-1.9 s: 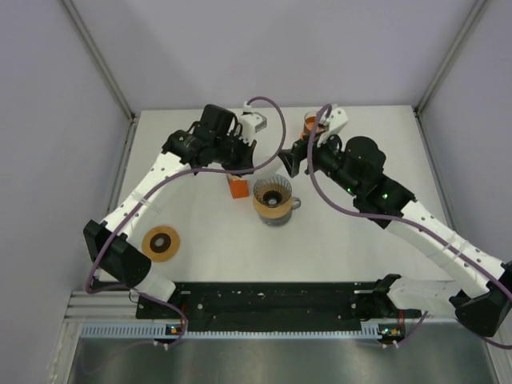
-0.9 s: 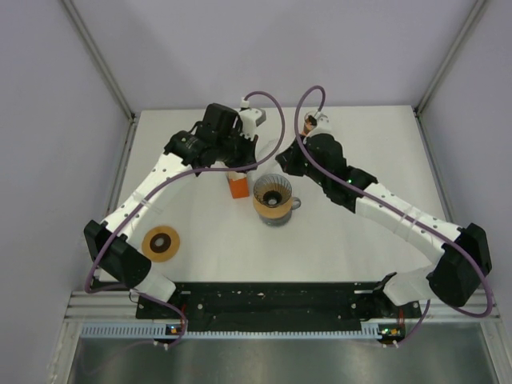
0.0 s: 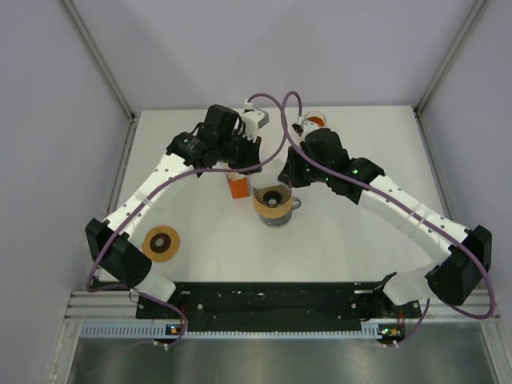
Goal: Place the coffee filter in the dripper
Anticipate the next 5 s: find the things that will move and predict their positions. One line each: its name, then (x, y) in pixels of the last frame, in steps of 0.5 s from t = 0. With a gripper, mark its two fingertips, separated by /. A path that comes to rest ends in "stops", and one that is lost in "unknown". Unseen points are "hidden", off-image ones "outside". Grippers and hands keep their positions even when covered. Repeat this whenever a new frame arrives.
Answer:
white paper coffee filter: (270, 173) (270, 180) (269, 184) (267, 188) (270, 189) (272, 190) (271, 190) (269, 188) stops
robot's left gripper: (260, 168)/(261, 169) (262, 176)/(262, 176) (263, 182)/(263, 182) (262, 181)/(262, 181) (253, 172)/(263, 177) (239, 175)/(249, 173) (244, 182)/(255, 179) (248, 185)/(258, 182) (250, 186)/(261, 184) (255, 184)/(255, 184) (257, 185)/(257, 185)
robot's right gripper: (279, 177)/(279, 177) (286, 180)/(286, 180) (282, 170)/(287, 169) (270, 178)/(271, 177) (273, 187)/(273, 187) (267, 191)/(267, 191) (270, 194)/(270, 194) (267, 194)/(268, 194) (265, 195)/(265, 194) (265, 192)/(265, 192) (263, 178)/(263, 178)

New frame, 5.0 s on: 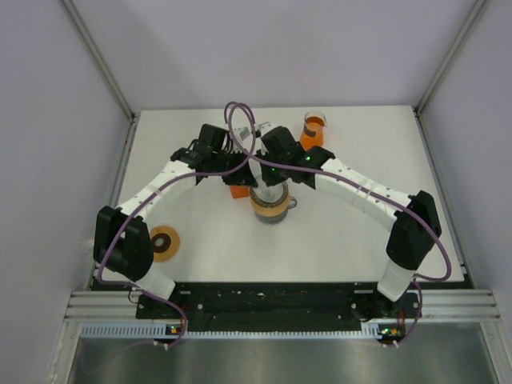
robot's left gripper: (257, 185)/(257, 185) (254, 183)/(261, 183) (256, 187)/(262, 187) (258, 188)/(259, 188) (259, 189)/(259, 189) (255, 185)/(260, 185) (244, 181)/(252, 179) (246, 189)/(253, 187) (250, 187)/(251, 187) stops
robot's right gripper: (263, 178)/(263, 178) (262, 193)/(262, 193) (261, 194)/(262, 194) (261, 190)/(262, 190) (268, 188)/(269, 188) (270, 193)/(270, 193) (266, 197)/(267, 197) (263, 196)/(264, 195) (263, 194)/(264, 194) (264, 188)/(264, 188) (269, 175)/(269, 175)

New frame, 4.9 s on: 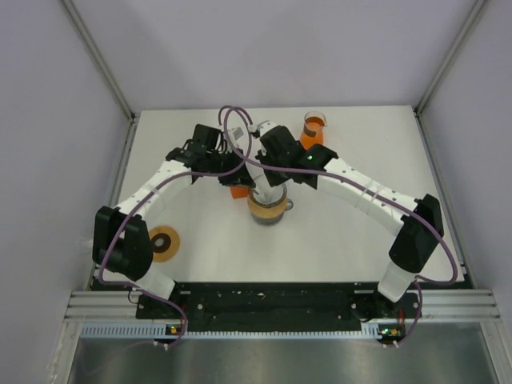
robot's left gripper: (253, 185)/(255, 185) (249, 185)/(257, 185) (246, 178)/(257, 178) (219, 155)/(234, 155) (172, 159)/(189, 156) (152, 177)/(169, 172) (154, 175)/(171, 171) stops
robot's right gripper: (268, 177)/(269, 177) (270, 171)/(270, 171) (270, 171)/(271, 170) (292, 151)/(317, 145) (313, 160)/(341, 158) (312, 173)/(328, 171) (300, 216)/(313, 207) (290, 210)/(298, 200) (286, 212)/(292, 204) stops

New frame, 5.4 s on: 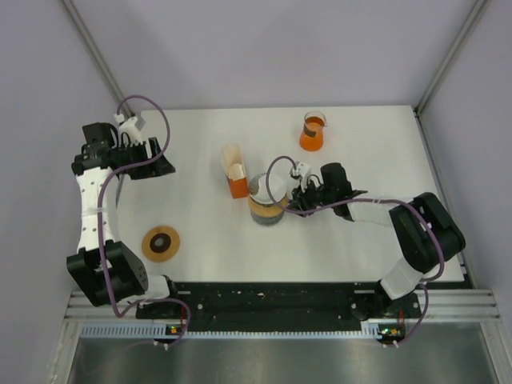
white paper coffee filter: (270, 188) (270, 188) (270, 188) (270, 188) (270, 188) (289, 180) (329, 173) (352, 173) stops
glass dripper with wooden collar on mug: (267, 199) (268, 199) (268, 199) (268, 199) (268, 198) (287, 191) (327, 186) (348, 185) stops
robot's right gripper: (286, 209)/(290, 203) (289, 208)/(297, 195) (274, 204)/(278, 193) (241, 236)/(241, 236) (249, 224)/(249, 224) (260, 208)/(260, 208) (305, 190)/(305, 189) (318, 189)/(318, 189) (285, 147)/(300, 133) (309, 111)/(329, 110) (318, 122)/(319, 122)

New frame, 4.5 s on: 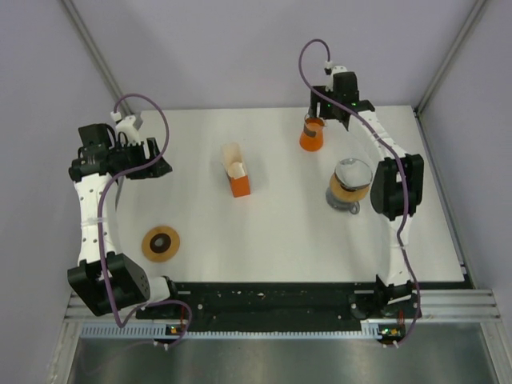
orange glass carafe: (313, 132) (309, 135) (308, 143) (269, 199) (252, 226) (252, 230) stops
wooden ring with dark centre: (161, 243) (161, 243) (161, 243) (161, 243) (161, 243) (161, 243) (161, 243) (163, 243) (163, 242) (168, 233) (181, 203)
robot's left gripper: (152, 169)/(170, 168) (151, 169)/(169, 167) (150, 169)/(168, 168) (148, 180)/(167, 180) (144, 221)/(162, 223) (147, 243)/(163, 247) (150, 242)/(163, 246) (155, 242)/(167, 246) (151, 234)/(163, 238) (154, 237)/(163, 241) (168, 225)/(168, 225)
robot's right gripper: (309, 112)/(328, 111) (318, 122)/(318, 122) (317, 130)/(318, 130) (280, 152)/(281, 151) (252, 217)/(252, 216) (254, 213)/(254, 212) (252, 216)/(256, 209) (250, 215)/(256, 206) (251, 215)/(257, 206) (252, 216)/(258, 206) (253, 212)/(261, 199)

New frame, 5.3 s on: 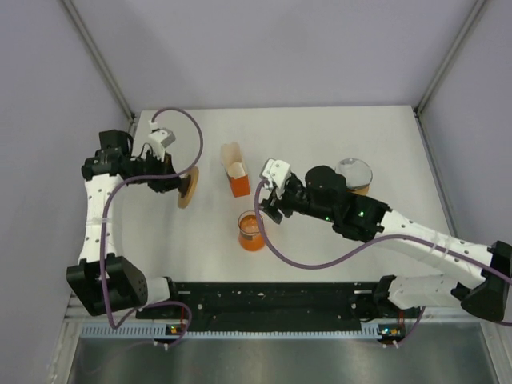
wooden ring with dark centre: (188, 187) (201, 183) (203, 185) (202, 184) (214, 182) (239, 195) (248, 217) (250, 222) stops
robot's left gripper: (184, 183)/(184, 183) (204, 178)/(204, 178) (206, 179)/(206, 179) (206, 180)/(206, 180) (198, 169)/(205, 177) (170, 163)/(187, 166) (160, 168)/(179, 169) (158, 168)/(178, 169) (152, 171)/(174, 171) (102, 203)/(127, 195) (98, 235)/(121, 233)
robot's right gripper: (255, 204)/(265, 183) (224, 193)/(235, 162) (204, 181)/(212, 156) (207, 171)/(210, 163) (223, 169)/(227, 159) (255, 191)/(261, 184) (253, 209)/(258, 202) (254, 213)/(258, 205) (250, 216)/(257, 201) (253, 200)/(263, 182) (255, 197)/(266, 178)

